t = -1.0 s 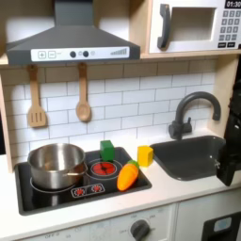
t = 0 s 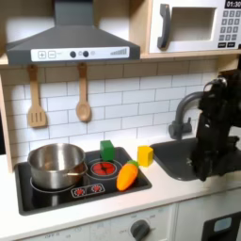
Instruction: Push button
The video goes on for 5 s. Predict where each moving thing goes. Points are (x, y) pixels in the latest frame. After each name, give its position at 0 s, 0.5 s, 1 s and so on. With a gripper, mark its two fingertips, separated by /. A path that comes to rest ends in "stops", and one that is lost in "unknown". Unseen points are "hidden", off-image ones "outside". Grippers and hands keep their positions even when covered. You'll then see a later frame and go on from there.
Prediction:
gripper: (201, 176)/(214, 172) (181, 169)/(182, 168) (156, 149)/(156, 149) (140, 117)/(140, 117) (124, 99)/(124, 99) (108, 82)/(108, 82) (98, 67)/(98, 67) (95, 56)/(95, 56) (83, 53)/(83, 53) (89, 56)/(89, 56) (86, 57)/(86, 57)

